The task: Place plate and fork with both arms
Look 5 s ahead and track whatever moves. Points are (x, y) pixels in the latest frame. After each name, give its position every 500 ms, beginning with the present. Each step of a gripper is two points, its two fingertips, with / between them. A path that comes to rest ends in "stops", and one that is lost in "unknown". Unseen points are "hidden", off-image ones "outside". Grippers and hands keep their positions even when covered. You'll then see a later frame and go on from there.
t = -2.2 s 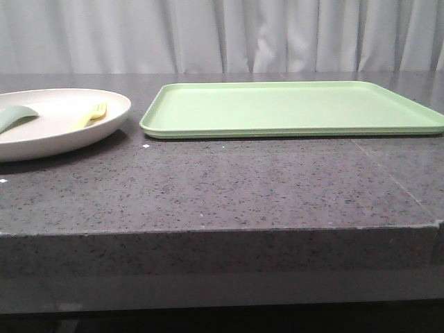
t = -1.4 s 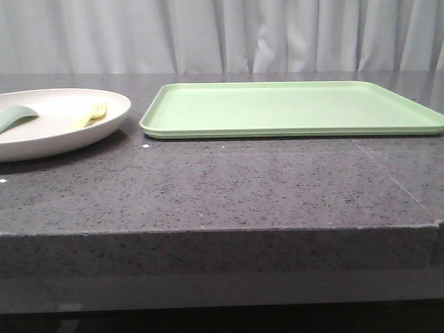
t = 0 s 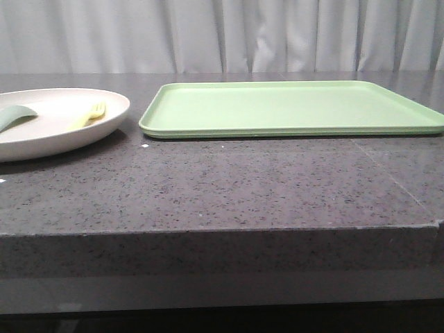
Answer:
pale pink plate: (40, 124) (40, 124) (40, 124) (40, 124) (40, 124) (40, 124) (40, 124) (40, 124) (39, 112) (49, 84) (117, 55)
yellow fork: (87, 118) (87, 118) (87, 118) (87, 118) (87, 118) (87, 118) (87, 118) (87, 118) (84, 111) (97, 87) (167, 55)
grey-green spoon: (8, 120) (8, 120) (8, 120) (8, 120) (8, 120) (8, 120) (8, 120) (8, 120) (6, 105) (17, 78) (86, 53)
robot's left gripper: outside outside outside outside outside outside outside outside outside outside (27, 41)/(29, 40)

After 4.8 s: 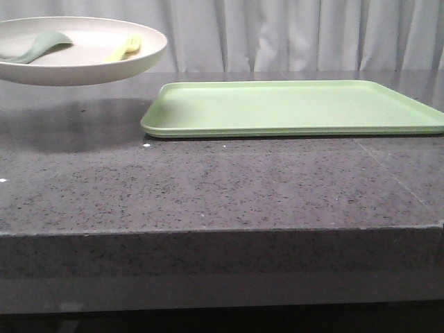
pale pink plate: (71, 51) (206, 62) (274, 80) (287, 89) (287, 97) stops
yellow fork: (122, 51) (252, 62) (313, 82) (322, 91) (322, 99) stops
grey-green spoon: (39, 49) (176, 60) (241, 80) (254, 89) (255, 95) stops
robot's left gripper: outside (127, 56)/(129, 55) (203, 75)/(204, 74) (203, 84)/(204, 83) (206, 88)/(212, 84) (181, 38)/(194, 33) outside outside outside outside outside
robot's right gripper: outside outside outside outside outside outside outside outside outside outside (369, 10)/(419, 14)

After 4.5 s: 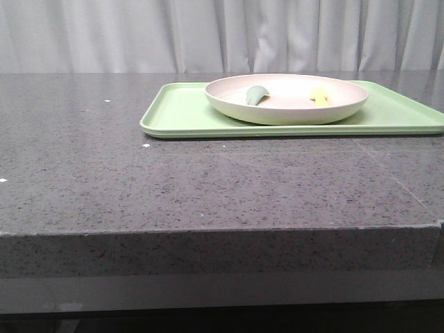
yellow fork: (321, 101) (321, 101) (321, 101) (321, 101) (321, 101) (308, 100) (329, 76) (350, 53) (390, 54) (385, 97) (385, 107)
robot's right gripper: outside (378, 4)/(429, 8) (309, 65)/(352, 66) (300, 97)/(341, 97) (301, 99)/(338, 100) (310, 99)/(325, 100) (308, 86)/(323, 86) (338, 44)/(354, 45) (390, 52)/(407, 52) (384, 100)/(401, 99) (385, 101)/(402, 101)

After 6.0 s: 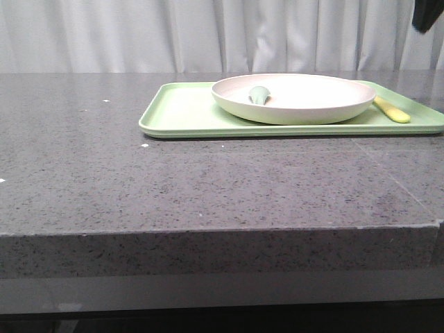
robot's right gripper: (430, 20)/(430, 20) outside outside outside outside outside outside outside outside outside outside

